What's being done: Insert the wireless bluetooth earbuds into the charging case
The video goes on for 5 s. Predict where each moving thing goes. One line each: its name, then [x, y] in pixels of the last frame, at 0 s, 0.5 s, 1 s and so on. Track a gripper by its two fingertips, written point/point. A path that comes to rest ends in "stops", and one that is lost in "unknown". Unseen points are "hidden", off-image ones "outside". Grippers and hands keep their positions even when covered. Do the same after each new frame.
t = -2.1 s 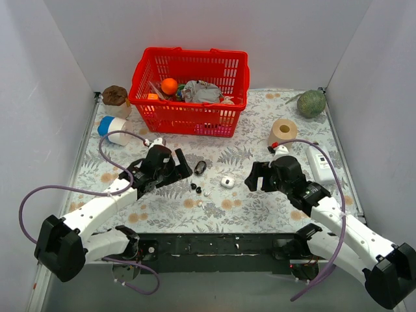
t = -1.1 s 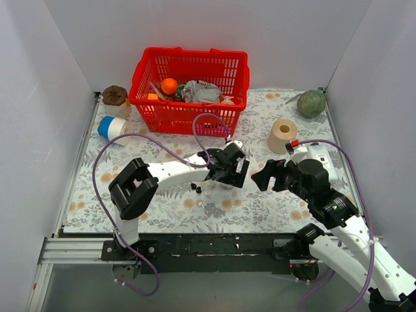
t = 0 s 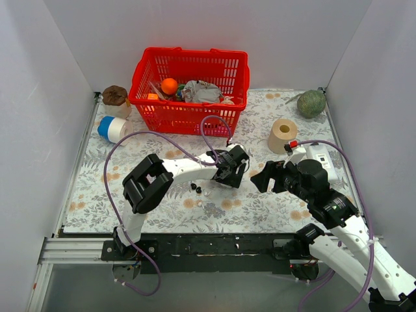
white charging case: hidden hidden hidden [204, 188] [201, 181] [201, 177] [200, 176] stops
robot's left gripper: [216, 178]/[234, 184] [218, 179]/[231, 183] [208, 180]/[221, 184] [203, 182]/[212, 193] [201, 172]/[211, 185] [201, 170]/[211, 184] stops
robot's right gripper: [251, 177]/[269, 174] [252, 178]/[269, 174] [253, 170]/[271, 168] [228, 173]/[245, 165] [206, 182]/[223, 171] [202, 179]/[217, 170] [200, 178]/[215, 170] [202, 176]/[217, 168] [206, 170]/[221, 163] [202, 173]/[211, 168] [207, 170]/[207, 170]

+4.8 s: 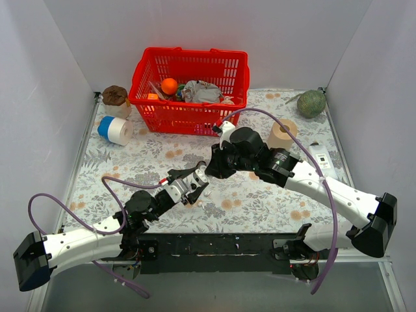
white charging case: [201, 175] [205, 172] [216, 161] [216, 166] [211, 173] [208, 173] [207, 173] [206, 173] [187, 172] [179, 175] [170, 175]
robot's left gripper: [199, 168]/[209, 182] [194, 159]/[214, 180] [199, 160]/[213, 181] [212, 171]/[212, 187] [213, 169]/[212, 185] [213, 171]/[213, 184] [213, 171]/[213, 185] [212, 177]/[212, 183] [194, 175]/[196, 181] [185, 177]/[188, 183] [177, 175]/[180, 181]
robot's right gripper: [206, 171]/[207, 170] [209, 168]/[209, 168] [228, 150]/[228, 150] [220, 160]/[220, 160] [214, 166]/[214, 166] [211, 167]/[211, 167] [210, 166]/[210, 166] [209, 167]/[210, 166] [215, 175]/[228, 162] [217, 202]/[222, 195] [202, 203]/[210, 195]

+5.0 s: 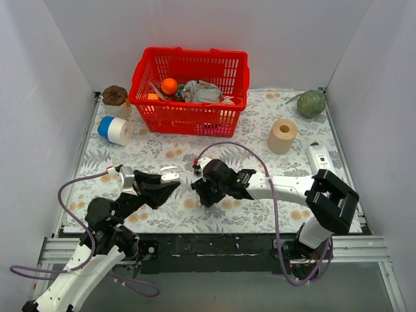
white charging case: [170, 175] [168, 174] [166, 174] [166, 174] [166, 174] [166, 175] [166, 175] [169, 168] [178, 155] [189, 143] [200, 131]
robot's left gripper: [176, 175]/[180, 181] [173, 174]/[177, 179] [173, 174]/[177, 180] [173, 175]/[177, 180] [173, 175]/[177, 180] [173, 175]/[177, 180] [173, 175]/[177, 180] [174, 171]/[178, 176] [184, 144]/[189, 149] [200, 131]/[204, 137] [207, 131]/[210, 138]
robot's right gripper: [201, 202]/[210, 196] [195, 202]/[203, 197] [197, 205]/[205, 201] [196, 205]/[202, 201] [196, 206]/[201, 203] [196, 206]/[201, 203] [199, 205]/[202, 203] [203, 193]/[206, 192] [201, 125]/[205, 123] [217, 131]/[221, 129] [211, 123]/[215, 120]

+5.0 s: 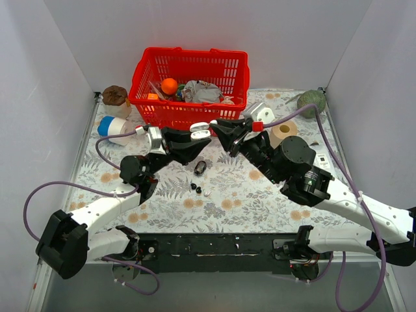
white charging case: [200, 131] [202, 126] [202, 126] [202, 127] [202, 127] [203, 127] [202, 126] [201, 126] [197, 136] [173, 165] [169, 173]
white earbud: [214, 122] [204, 125] hidden hidden hidden hidden hidden hidden hidden hidden hidden
robot's left gripper: [207, 131]/[210, 138] [210, 127]/[213, 134] [210, 128]/[213, 134] [210, 128]/[213, 134] [210, 128]/[213, 135] [211, 128]/[213, 135] [211, 128]/[213, 134] [210, 127]/[212, 133] [206, 134]/[209, 141] [181, 165]/[183, 173] [177, 172]/[180, 179]
robot's right gripper: [211, 123]/[215, 120] [205, 121]/[209, 118] [206, 120]/[210, 117] [205, 123]/[209, 120] [206, 123]/[210, 120] [207, 124]/[210, 121] [204, 127]/[214, 119] [200, 127]/[220, 112] [235, 121]/[258, 113] [219, 181]/[230, 172] [209, 202]/[218, 190]

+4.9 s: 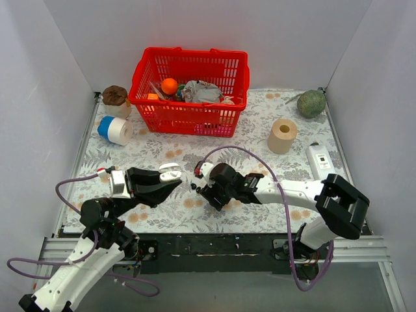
robot's right gripper: [211, 203]/[219, 191] [206, 198]/[211, 188] [203, 197]/[207, 190] [204, 203]/[210, 194] [203, 199]/[212, 188] [225, 199]/[225, 199] [223, 205]/[223, 205] [221, 204]/[221, 204] [221, 198]/[221, 198] [218, 197]/[229, 190] [216, 198]/[227, 194]

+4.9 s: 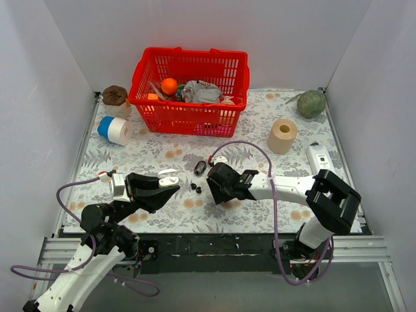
white charging case: [168, 179] [167, 180] [166, 181] [166, 181] [169, 175] [176, 165] [189, 151] [204, 139] [209, 133] hidden hidden
robot's left gripper: [176, 178]/[179, 185] [175, 178]/[178, 186] [174, 179]/[177, 186] [174, 180]/[177, 187] [175, 180]/[177, 187] [177, 171]/[180, 178] [197, 151]/[200, 157] [211, 140]/[214, 146] [217, 135]/[219, 141] stops
robot's right gripper: [215, 198]/[226, 193] [213, 199]/[224, 195] [215, 198]/[221, 196] [216, 199]/[219, 197] [215, 197]/[219, 195] [211, 157]/[214, 155] [220, 121]/[224, 118] [216, 130]/[219, 126] [206, 127]/[209, 124] [200, 127]/[203, 123] [199, 127]/[203, 124]

